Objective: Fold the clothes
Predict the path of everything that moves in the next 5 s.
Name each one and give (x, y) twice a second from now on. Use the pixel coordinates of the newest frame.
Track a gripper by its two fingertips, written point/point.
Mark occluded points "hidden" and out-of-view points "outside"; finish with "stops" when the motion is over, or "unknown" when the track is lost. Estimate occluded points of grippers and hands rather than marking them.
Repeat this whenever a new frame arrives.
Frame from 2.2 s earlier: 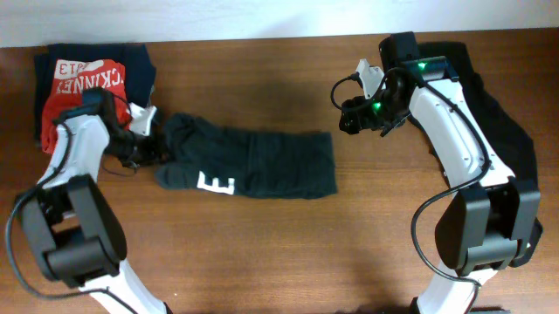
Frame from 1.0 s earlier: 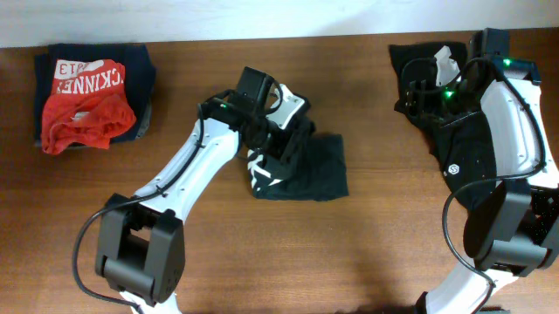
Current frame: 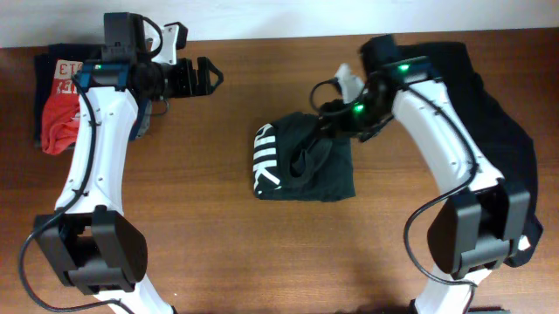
black Nike T-shirt: (304, 160) (304, 160) (310, 161) (321, 164) (322, 165) (322, 165) (322, 165) (322, 164) (321, 163) (317, 155) (314, 156)
robot's left gripper: (187, 83)/(222, 77) (181, 86)/(218, 80) (180, 89)/(217, 83) (175, 91)/(213, 85) (176, 92)/(214, 86) (190, 91)/(230, 93) (266, 111)/(300, 125) (312, 187)/(312, 187) (306, 204)/(306, 204) (258, 151)/(259, 151) (245, 111)/(269, 123)
robot's right gripper: (310, 135)/(337, 135) (298, 159)/(313, 159) (336, 159)/(337, 159) (367, 185)/(379, 187) (366, 143)/(395, 144) (410, 117)/(447, 130) (422, 115)/(456, 132) (422, 111)/(455, 127) stops

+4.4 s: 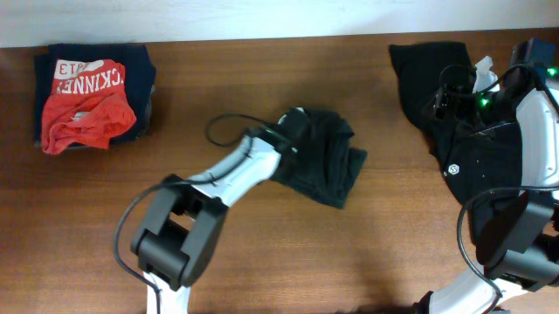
black Nike T-shirt: (317, 155) (314, 156) (312, 156) (311, 155) hidden hidden hidden hidden (24, 58) (26, 63) (14, 78)
robot's left gripper: (273, 167)/(273, 167) (225, 116)/(243, 122) (318, 142)/(340, 165) (326, 165)/(342, 189) (338, 180)/(338, 181) (312, 107)/(314, 109) (207, 31)/(210, 32) (29, 5)/(33, 5) outside outside outside
robot's right gripper: (422, 110)/(455, 126) (422, 109)/(455, 125) (451, 108)/(485, 127) (461, 110)/(495, 131) (460, 111)/(494, 133) (460, 111)/(494, 133) (460, 111)/(493, 133) (437, 111)/(471, 130) (429, 123)/(466, 141) stops

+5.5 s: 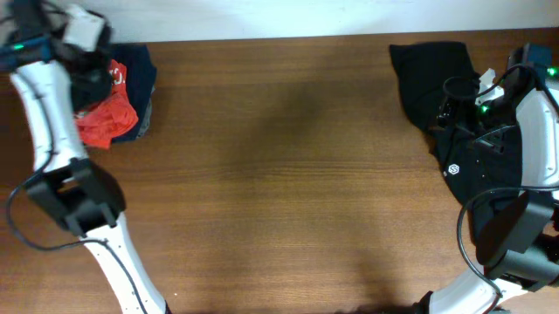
black Nike T-shirt: (74, 77) (130, 80) (130, 80) (130, 79) (130, 78) (120, 68) (115, 69) (123, 75) (129, 78) stops
robot's left gripper: (98, 58)/(101, 59) (170, 64)/(182, 71) (117, 52)/(136, 56) (76, 82)/(93, 81) (93, 83)/(95, 83) (77, 56)/(78, 56) (71, 59)/(72, 59) (67, 68)/(72, 67) (80, 77)/(86, 76) (94, 75)/(95, 74) (92, 70)/(93, 70)
robot's right gripper: (429, 125)/(466, 143) (429, 125)/(466, 143) (429, 125)/(466, 142) (429, 126)/(466, 143) (423, 125)/(460, 142) (416, 125)/(454, 140) stops

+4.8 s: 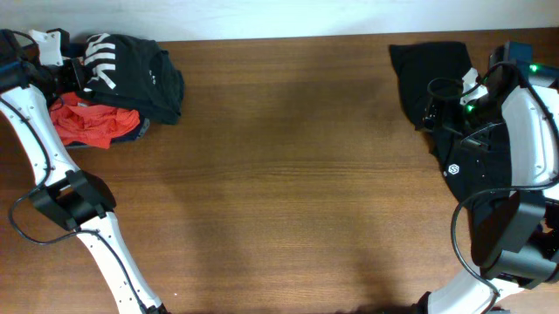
black Nike T-shirt: (132, 77) (130, 77) (129, 78) (129, 78) (129, 78) (129, 78) (129, 78) (129, 78) (128, 78) (124, 74) (104, 71)
robot's left gripper: (93, 70)/(94, 70) (77, 59)/(80, 58) (77, 59)/(81, 58) (180, 65)/(188, 67) (187, 78)/(201, 85) (171, 81)/(184, 88) (162, 88)/(175, 95) (161, 84)/(187, 98) (169, 89)/(180, 94) (172, 85)/(172, 85) (128, 48)/(129, 48)
robot's right gripper: (416, 127)/(453, 143) (416, 127)/(453, 143) (416, 127)/(453, 142) (417, 114)/(453, 128) (414, 113)/(450, 128) (413, 117)/(449, 133) stops

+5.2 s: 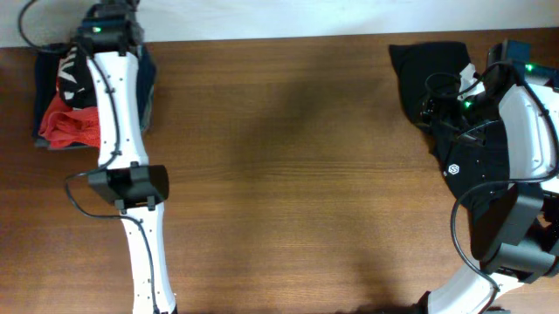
black Nike T-shirt: (94, 70) hidden (16, 52) (21, 59) (27, 66) (33, 74) (73, 74) stops
robot's left gripper: (109, 43)/(109, 43) (50, 11)/(51, 11) outside outside/(0, 16) outside (46, 40)/(47, 40) (129, 51)/(164, 68) (134, 42)/(172, 53) (216, 53)/(245, 63) (265, 66)/(296, 86) (279, 71)/(310, 93)
robot's right gripper: (413, 120)/(448, 136) (413, 121)/(448, 137) (412, 125)/(448, 140) (412, 126)/(447, 142) (411, 126)/(447, 142) (412, 126)/(447, 142) (411, 126)/(447, 142) (415, 121)/(452, 135) (448, 101)/(498, 107) (451, 103)/(504, 108) (464, 98)/(527, 97)

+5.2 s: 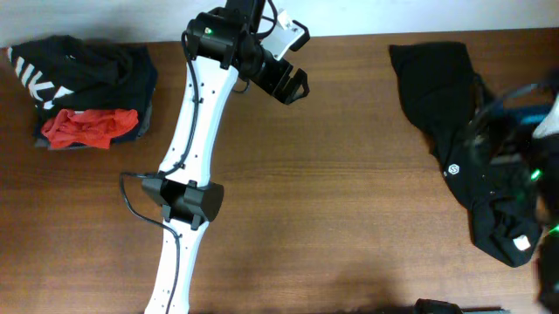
robot's left gripper: (279, 71)/(309, 93) (279, 71)/(309, 93) (278, 71)/(309, 93) (278, 71)/(309, 93) (272, 66)/(304, 89) (271, 29)/(308, 65) (212, 128)/(252, 153) (165, 186)/(210, 197) (147, 196)/(194, 202) (143, 199)/(191, 204) (143, 199)/(191, 204)
robot's right gripper: (465, 83)/(538, 73) (394, 176)/(442, 162) (382, 197)/(427, 183) stops

